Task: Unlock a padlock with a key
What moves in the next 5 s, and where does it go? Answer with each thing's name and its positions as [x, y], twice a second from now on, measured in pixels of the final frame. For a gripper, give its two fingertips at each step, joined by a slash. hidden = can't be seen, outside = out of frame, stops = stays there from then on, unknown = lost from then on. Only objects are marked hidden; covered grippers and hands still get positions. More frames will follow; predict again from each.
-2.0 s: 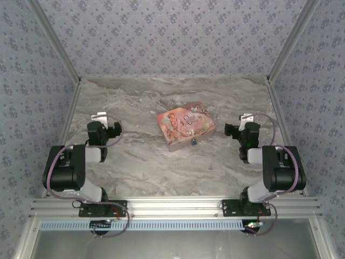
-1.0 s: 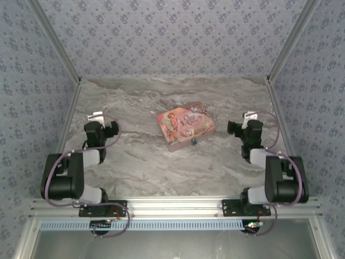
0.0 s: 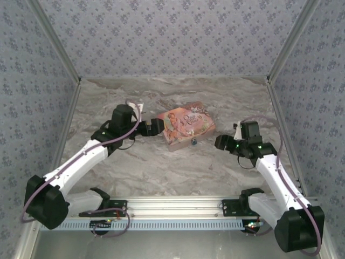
small silver key: [211, 167] [211, 167] hidden hidden hidden hidden hidden [209, 165] hidden hidden [175, 112]
robot's left gripper: [148, 123]/[163, 122] [160, 120]/[174, 118] [160, 118]/[174, 116] [159, 117]/[174, 116] [159, 118]/[174, 116] [158, 118]/[173, 116] [156, 118]/[171, 116] [155, 118]/[168, 112] [160, 117]/[164, 103] [170, 114]/[168, 99] [171, 115]/[168, 103]
robot's right gripper: [217, 142]/[229, 146] [209, 164]/[220, 167] [208, 169]/[215, 170] [207, 167]/[213, 167] [208, 167]/[213, 168] [210, 167]/[212, 167] [210, 167]/[211, 167] [212, 159]/[212, 159] [204, 130]/[204, 130] [189, 104]/[190, 104] [176, 102]/[176, 102]

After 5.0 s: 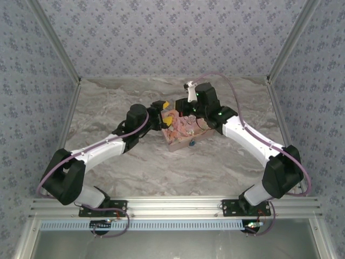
small silver key: [175, 112] [169, 114] [168, 115] [167, 116] [167, 117] [168, 118] [168, 118] [168, 118] [169, 114] [173, 96] [177, 90]
robot's left gripper: [171, 115]/[168, 103] [170, 115]/[167, 104] [169, 115]/[166, 106] [169, 115]/[166, 106] [168, 114]/[166, 108] [167, 114]/[166, 110] [166, 113]/[166, 112] [166, 113]/[166, 112] [166, 111]/[166, 111] [169, 83]/[169, 83] [180, 78]/[180, 78]
robot's right gripper: [175, 102]/[175, 102] [168, 107]/[168, 107] [168, 108]/[168, 108] [166, 110]/[166, 110] [167, 112]/[167, 112] [167, 112]/[168, 112] [168, 112]/[168, 112] [168, 112]/[169, 112] [170, 112]/[171, 112] [191, 100]/[194, 101] [191, 90]/[192, 90]

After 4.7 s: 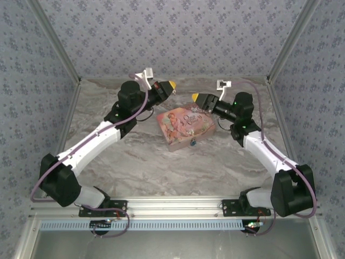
pink illustrated box: [186, 126] [186, 126] [186, 126] [186, 126] [186, 126] [186, 126] [186, 126] [186, 126] [185, 125] [177, 122] [169, 117]
small blue padlock: [193, 142] [193, 142] [194, 142] [193, 142] [194, 142] [193, 142] [194, 142] [192, 142] [193, 142] [177, 140] [161, 133]
small silver key: [174, 91] [178, 89] [182, 87] [183, 88] [183, 88] [185, 90] [192, 100] [194, 105] [196, 106] [195, 108] [189, 116]
robot's left gripper: [173, 82]/[173, 82] [182, 79]/[182, 79] [183, 79]/[183, 79] [184, 79]/[184, 79] [184, 80]/[184, 80] [180, 81]/[183, 80] [157, 107]/[171, 104] [158, 139]/[173, 134] [154, 140]/[169, 135] [141, 134]/[156, 128] [131, 120]/[145, 113]
robot's right gripper: [193, 95]/[196, 96] [186, 92]/[187, 92] [183, 89]/[183, 88] [182, 89]/[182, 88] [183, 89]/[183, 89] [185, 91]/[185, 91] [194, 103]/[194, 103] [196, 107]/[196, 107] [197, 108]/[197, 108] [197, 109]/[197, 109] [189, 118]/[190, 118]

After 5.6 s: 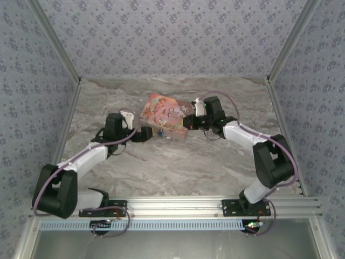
small silver key: [182, 120] [181, 121] [181, 120] [181, 120] [181, 120] [181, 120] [181, 120] [181, 120] [182, 120] [184, 121] [188, 127]
robot's left gripper: [136, 128]/[151, 128] [150, 138]/[161, 140] [151, 131]/[162, 134] [156, 132]/[166, 136] [154, 131]/[165, 135] [155, 129]/[165, 133] [158, 128]/[167, 131] [160, 129]/[166, 132] [161, 130]/[165, 131] [161, 130]/[164, 131] [164, 131]/[167, 131]
robot's right gripper: [182, 122]/[182, 122] [181, 124]/[181, 124] [181, 123]/[181, 123] [181, 123]/[181, 123] [180, 123]/[181, 123] [180, 122]/[181, 123] [180, 122]/[181, 122] [180, 122]/[181, 122] [180, 122]/[180, 122] [181, 119]/[182, 119] [189, 128]/[190, 128]

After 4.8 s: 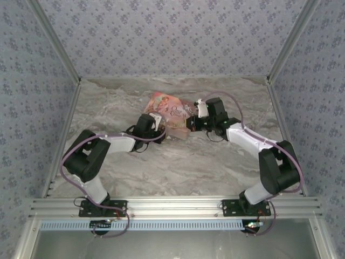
small silver key: [185, 121] [189, 133] [183, 137] [179, 137] [176, 135] [174, 133] [174, 133] [174, 133] [174, 133] [174, 132] [175, 130]
robot's left gripper: [162, 131]/[165, 131] [167, 129]/[169, 130] [170, 129]/[172, 129] [171, 130]/[173, 129] [171, 131]/[173, 130] [171, 131]/[173, 130] [171, 131]/[173, 130] [171, 132]/[173, 130] [171, 132]/[173, 130] [171, 131]/[173, 130] [172, 128]/[174, 127]
robot's right gripper: [185, 122]/[186, 122] [191, 134]/[191, 134] [183, 138]/[184, 138] [180, 141]/[180, 141] [178, 139]/[178, 139] [175, 136]/[176, 136] [175, 136]/[175, 136] [175, 137]/[175, 137] [175, 136]/[175, 136] [175, 135]/[175, 135] [176, 132]/[176, 132]

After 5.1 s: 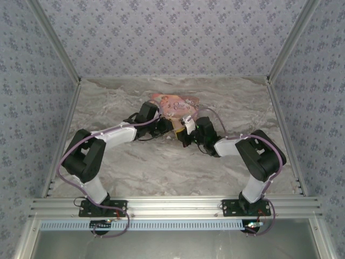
small silver key: [175, 130] [175, 129] [175, 129] [175, 127] [175, 126] [175, 125] [174, 126] [173, 135] [171, 137] stops
robot's left gripper: [172, 128]/[174, 127] [171, 128]/[173, 127] [171, 127]/[173, 126] [172, 126]/[173, 125] [172, 126]/[174, 124] [172, 124]/[174, 123] [172, 123]/[174, 122] [170, 131]/[175, 127] [159, 128]/[166, 122] [157, 134]/[163, 127] [162, 133]/[166, 127]
robot's right gripper: [176, 132]/[176, 132] [175, 132]/[175, 132] [175, 131]/[175, 130] [175, 129]/[175, 129] [175, 128]/[175, 128] [174, 125]/[174, 125] [174, 125]/[175, 125] [175, 133]/[175, 133] [172, 135]/[173, 135] stops

